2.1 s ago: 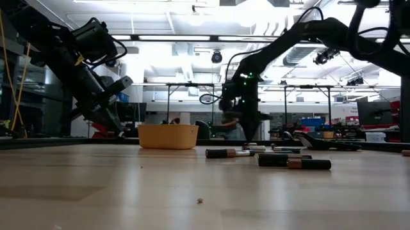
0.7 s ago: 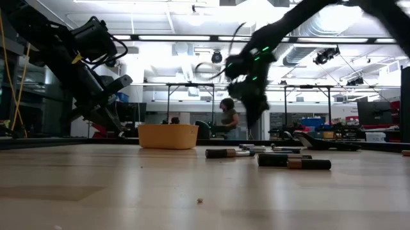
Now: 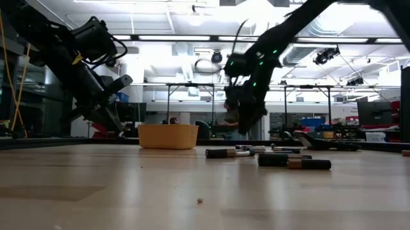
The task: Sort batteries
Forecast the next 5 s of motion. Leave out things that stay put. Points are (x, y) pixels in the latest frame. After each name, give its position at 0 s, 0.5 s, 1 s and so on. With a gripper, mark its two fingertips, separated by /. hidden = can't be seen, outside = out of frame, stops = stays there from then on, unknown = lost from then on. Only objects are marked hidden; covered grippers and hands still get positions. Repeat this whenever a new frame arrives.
silver battery: (244, 147) (242, 148) (227, 135) (178, 97) hidden hidden hidden hidden hidden hidden hidden
silver battery: (254, 148) (254, 148) (254, 148) (254, 148) (254, 148) (254, 148) (239, 140) (193, 104) hidden hidden hidden
robot's left gripper: (121, 132)/(121, 132) (121, 132)/(121, 132) (121, 133)/(121, 133) (120, 133)/(120, 133) (120, 133)/(120, 133) (121, 133)/(121, 133) (123, 131)/(123, 131) (134, 122)/(134, 122) (134, 121)/(134, 121) (149, 99)/(149, 99) (144, 106)/(144, 106)
robot's right gripper: (241, 133)/(244, 134) (245, 150)/(246, 151) (224, 127)/(224, 128) (180, 100)/(182, 102) (235, 110)/(235, 115) (261, 146)/(256, 146) (251, 151)/(251, 151) (182, 87)/(183, 87) (193, 90)/(198, 94) (268, 103)/(262, 109) (258, 151)/(250, 147)

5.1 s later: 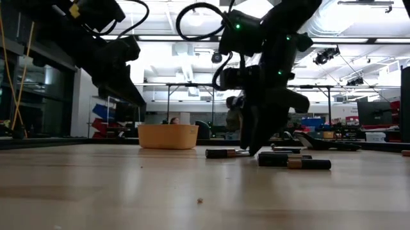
silver battery: (242, 153) (211, 116) (186, 87) hidden hidden hidden hidden hidden hidden hidden hidden
green plastic basket: hidden hidden hidden hidden hidden hidden hidden (349, 138) (339, 139) (325, 139) (325, 139)
black and copper battery: hidden hidden hidden hidden hidden hidden hidden (406, 155) (387, 154) (363, 152) hidden
robot's left gripper: (144, 106)/(144, 106) (153, 85)/(153, 85) (141, 81)/(141, 81) (141, 82)/(141, 82) (139, 85)/(139, 85) stops
robot's right gripper: (254, 152)/(246, 148) (241, 149)/(240, 149) (184, 94)/(185, 94) (192, 87)/(195, 91) (355, 64)/(353, 77) outside outside (384, 155)/(384, 155) (298, 127)/(298, 127) (355, 103)/(355, 103) (338, 125)/(340, 126)

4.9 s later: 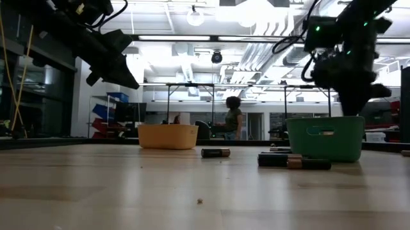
dark slim battery: (275, 147) (275, 147) (275, 147) (275, 147) (275, 147) (275, 147) (275, 147) (275, 147) (275, 147) (279, 134) (299, 96)
robot's right gripper: (348, 121)/(348, 121) (336, 136)/(353, 137) (338, 147)/(359, 146) (341, 159)/(353, 159) (339, 137)/(339, 137) (320, 98)/(321, 99) (319, 102)/(327, 106) (270, 115)/(284, 120) (267, 148)/(281, 150) (280, 140)/(281, 140) (314, 76)/(316, 77)

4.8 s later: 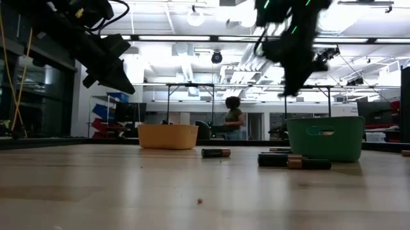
green plastic basket: (325, 139) (325, 139) (328, 139) (329, 139) (321, 134) (303, 131) (299, 133) (301, 135) (309, 136) (320, 137) (331, 138)
dark slim battery: (288, 95) (316, 98) hidden hidden hidden hidden hidden hidden hidden hidden hidden
black and copper battery: (283, 150) (283, 150) (283, 150) (283, 150) (277, 150) (273, 150) stops
black and copper battery: (407, 153) (407, 153) (407, 153) (407, 153) (407, 153) (407, 153) (406, 144) (360, 110) hidden hidden hidden
robot's right gripper: (290, 97)/(292, 97) (325, 96)/(329, 97) (380, 93)/(387, 90) (405, 132)/(409, 127) outside outside (408, 151)/(408, 151) (376, 109)/(376, 109) (311, 96)/(313, 97) (309, 119)/(314, 120) (366, 135)/(366, 135)

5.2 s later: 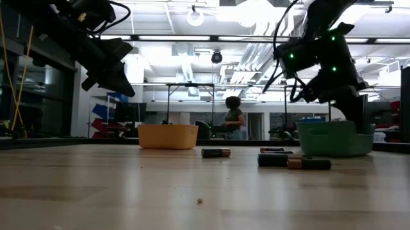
black and copper battery: (216, 153) (216, 153) (216, 153) (216, 153) (216, 153) (216, 153) (216, 153) (234, 131) (263, 94) (297, 82) hidden
black and copper battery: (272, 150) (272, 150) (272, 150) (292, 139) (326, 121) hidden hidden hidden hidden hidden hidden
robot's left gripper: (134, 95)/(134, 95) (134, 95)/(134, 95) (133, 96)/(133, 96) (132, 97)/(132, 97) (133, 97)/(133, 97) (160, 92)/(162, 90) (216, 118)/(222, 114) (210, 160)/(219, 161) (258, 100)/(259, 99) (297, 82)/(298, 81) (320, 100)/(328, 96)
robot's right gripper: (361, 130)/(362, 130) (273, 92)/(275, 93) (266, 146)/(275, 147) (259, 141)/(260, 141) (318, 107)/(321, 107) (336, 118)/(347, 117) (315, 91)/(326, 92) (317, 86)/(326, 87) (316, 65)/(326, 70) (284, 32)/(294, 42) (269, 27)/(278, 38)

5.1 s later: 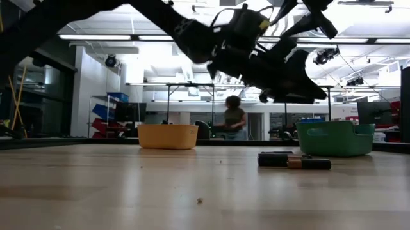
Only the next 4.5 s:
green plastic basket: (335, 139) (335, 139) (335, 139) (309, 139) stops
dark slim battery: (277, 154) (277, 154) (277, 154) (277, 154) (277, 154) (276, 154) (275, 155) (283, 130) (299, 87) hidden
robot's left gripper: (315, 101)/(326, 97) (231, 108)/(238, 102) (192, 83)/(197, 71) (142, 75)/(143, 63) (183, 75)/(183, 67) (260, 120)/(269, 113) (264, 167)/(275, 169) (252, 151)/(253, 151) (295, 89)/(298, 87) (252, 88)/(259, 77)
robot's right gripper: (271, 27)/(280, 38) (346, 84)/(360, 85) (365, 134)/(365, 134) (306, 129)/(306, 129) (270, 58)/(270, 58) (294, 26)/(294, 26) (300, 30)/(300, 30) (304, 33)/(304, 33) (300, 34)/(300, 34) (289, 31)/(289, 31)

